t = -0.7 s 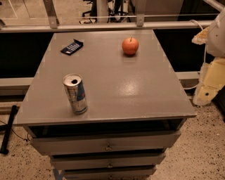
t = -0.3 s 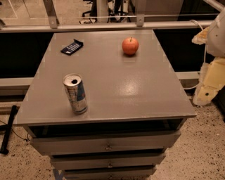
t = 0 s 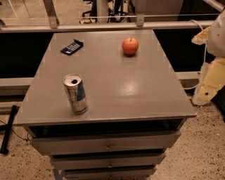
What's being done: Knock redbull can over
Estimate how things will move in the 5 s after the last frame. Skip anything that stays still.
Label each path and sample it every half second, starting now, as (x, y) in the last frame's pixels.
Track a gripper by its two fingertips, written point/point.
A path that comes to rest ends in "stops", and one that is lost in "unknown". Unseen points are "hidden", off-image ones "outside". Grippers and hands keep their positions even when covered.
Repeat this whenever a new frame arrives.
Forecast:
silver and blue Red Bull can: (76, 94) (76, 94) (76, 94) (76, 94) (76, 94) (76, 94) (76, 94) (76, 94) (76, 94) (76, 94) (80, 87)
robot gripper: (197, 103)/(193, 41) (168, 109)/(172, 54) (146, 111)/(153, 59) (132, 111)/(141, 60) (130, 113)/(138, 60) (112, 121)/(118, 67) (95, 125)/(101, 72) (81, 128)/(88, 76) (72, 119)/(81, 80) (68, 108)/(76, 85) (74, 99)/(79, 80)

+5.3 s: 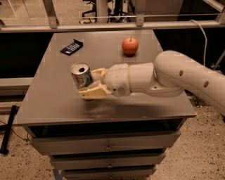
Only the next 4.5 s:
silver and blue Red Bull can: (83, 81) (90, 69) (96, 69) (101, 75) (107, 81) (107, 83) (106, 84) (105, 84) (105, 82) (105, 85)
robot gripper: (78, 94)/(84, 75) (85, 82)/(88, 62) (93, 81)/(94, 63) (101, 87)/(101, 69) (109, 92)/(107, 75) (109, 94)/(106, 77) (109, 101)/(104, 72) (111, 108)/(103, 68) (114, 109)/(105, 66) (131, 100)/(127, 59)

